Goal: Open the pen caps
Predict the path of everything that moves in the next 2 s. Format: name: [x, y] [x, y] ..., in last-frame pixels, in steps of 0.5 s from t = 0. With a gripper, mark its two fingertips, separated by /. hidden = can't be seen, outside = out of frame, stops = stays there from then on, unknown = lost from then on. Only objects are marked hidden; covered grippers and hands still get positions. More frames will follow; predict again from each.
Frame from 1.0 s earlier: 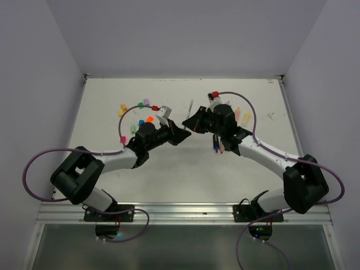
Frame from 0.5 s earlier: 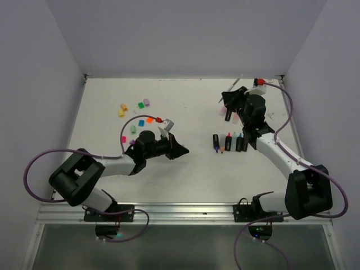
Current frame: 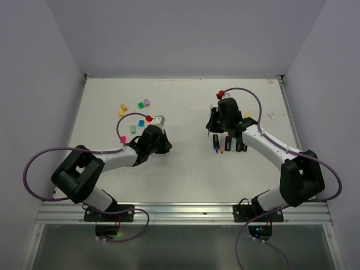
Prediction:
thin white pen: [210, 120] [211, 136] [211, 142] stops
robot's left gripper: [170, 145]/[171, 145] [158, 142]/[159, 142] [154, 141]/[156, 140] [152, 141]/[157, 140] [150, 137]/[159, 135]
robot's right gripper: [209, 126]/[209, 126] [210, 145]/[210, 145] [211, 148]/[213, 148] [210, 148]/[215, 148] [204, 142]/[220, 141]

